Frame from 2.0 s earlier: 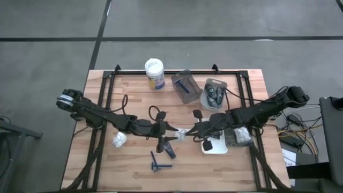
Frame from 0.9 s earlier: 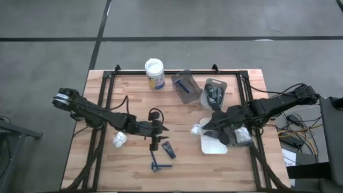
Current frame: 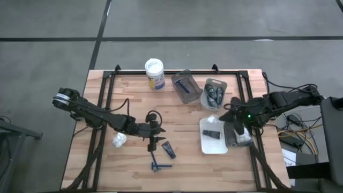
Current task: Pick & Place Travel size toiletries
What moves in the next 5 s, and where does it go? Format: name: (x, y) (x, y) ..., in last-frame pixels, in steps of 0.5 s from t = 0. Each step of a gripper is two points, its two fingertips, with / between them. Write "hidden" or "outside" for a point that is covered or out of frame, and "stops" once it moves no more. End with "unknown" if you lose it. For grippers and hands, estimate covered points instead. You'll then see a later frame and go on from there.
white plastic packet: (214, 119) (227, 121) (233, 121) (234, 121) (233, 122) (231, 125) stops
robot's right gripper: (219, 120)/(219, 120) (232, 120)/(232, 120) (239, 120)/(239, 120) (238, 120)/(238, 120) (238, 120)/(239, 119) (237, 121)/(239, 118) (230, 119)/(233, 115) (217, 120)/(219, 115) (207, 124)/(208, 120) (199, 130)/(199, 128) (199, 143)/(198, 142)

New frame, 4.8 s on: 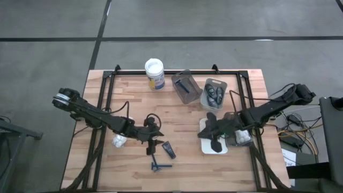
blue razor: (161, 166) (161, 166) (161, 166) (161, 166) (161, 166) (161, 163) (161, 163) (163, 162) (163, 158) (163, 152) (167, 139)
robot's left gripper: (164, 136)/(164, 142) (163, 142)/(163, 148) (162, 152)/(161, 159) (162, 160)/(162, 166) (166, 165)/(165, 172) (166, 159)/(165, 166) (165, 162)/(165, 163) (168, 162)/(168, 164) (167, 158)/(167, 159) (167, 151)/(167, 153) (171, 138)/(171, 140)
robot's right gripper: (198, 137)/(198, 136) (198, 150)/(197, 149) (193, 163)/(193, 160) (192, 174)/(191, 171) (187, 182)/(186, 181) (187, 184)/(186, 182) (187, 184)/(186, 180) (188, 184)/(185, 178) (181, 173)/(179, 166) (179, 159)/(176, 151) (174, 142)/(173, 137)

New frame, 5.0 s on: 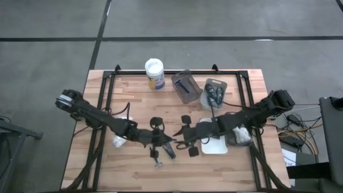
blue razor: (167, 139) (168, 134) (169, 129) (170, 125) (172, 122) (178, 109) (184, 94) (188, 89) (190, 88) stops
robot's left gripper: (171, 138)/(171, 140) (172, 128)/(172, 129) (172, 124)/(172, 126) (172, 120)/(172, 126) (170, 117)/(170, 125) (167, 117)/(167, 125) stops
robot's right gripper: (174, 142)/(173, 137) (173, 131)/(173, 128) (173, 127)/(173, 126) (174, 125)/(174, 124) (176, 123)/(175, 122) (181, 113)/(181, 112) (192, 95)/(193, 94) (198, 92)/(199, 91) (196, 89)/(198, 87) (195, 88)/(198, 84) (193, 92)/(197, 87)

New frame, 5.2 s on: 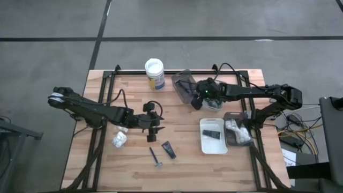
blue razor with gray head: (155, 158) (155, 158) (155, 158) (155, 158) (155, 158) (155, 158) (157, 156) (158, 154) (160, 150) (163, 144) (166, 139)
robot's left gripper: (164, 119)/(164, 126) (163, 126)/(162, 134) (158, 133)/(157, 141) (156, 142)/(154, 150) (156, 149)/(153, 156) (155, 150)/(153, 156) (155, 151)/(154, 154) (155, 152)/(154, 153) (157, 151)/(157, 153) (158, 149)/(158, 150) (162, 141)/(162, 142)
robot's right gripper: (192, 95)/(195, 90) (189, 104)/(192, 99) (189, 120)/(190, 117) (188, 130)/(189, 128) (189, 134)/(190, 132) (189, 134)/(190, 131) (189, 134)/(191, 130) (189, 134)/(191, 129) (189, 134)/(191, 129) (189, 134)/(191, 130) (185, 137)/(186, 134)

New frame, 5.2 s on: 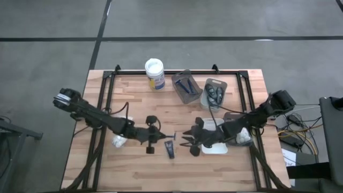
blue razor with gray head: (168, 136) (173, 130) (175, 129) (175, 129) (175, 129) (176, 128) (176, 128) (176, 128) (176, 123) (177, 112) (179, 106)
robot's left gripper: (165, 136)/(165, 137) (170, 128)/(170, 130) (173, 128)/(173, 129) (173, 127)/(173, 129) (173, 127)/(173, 128) (174, 125)/(174, 127) (174, 125)/(174, 128) (174, 122)/(174, 129) (168, 119)/(168, 125) stops
robot's right gripper: (182, 137)/(183, 134) (178, 131)/(179, 125) (174, 133)/(175, 125) (175, 131)/(175, 127) (174, 130)/(174, 128) (174, 128)/(174, 128) (175, 129)/(175, 128) (175, 128)/(175, 127) (175, 124)/(175, 123) (175, 113)/(175, 111) (177, 105)/(177, 104)

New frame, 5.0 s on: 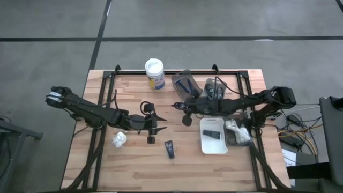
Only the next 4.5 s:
blue razor with gray head: (179, 106) (184, 98) (190, 93) (194, 92) (193, 91) (191, 90) (188, 88) (186, 90) stops
robot's left gripper: (166, 119)/(166, 126) (166, 119)/(167, 126) (166, 119)/(167, 126) (166, 119)/(167, 126) (167, 119)/(167, 126) (167, 123)/(168, 129) (168, 123)/(168, 130) (168, 123)/(168, 130) (168, 125)/(168, 131) (167, 132)/(167, 139)
robot's right gripper: (177, 105)/(177, 104) (181, 99)/(182, 98) (188, 93)/(188, 93) (194, 93)/(194, 92) (195, 91)/(195, 90) (195, 86)/(196, 86) (188, 87)/(190, 86) (187, 87)/(192, 83) (188, 94)/(193, 89) (186, 119)/(189, 113)

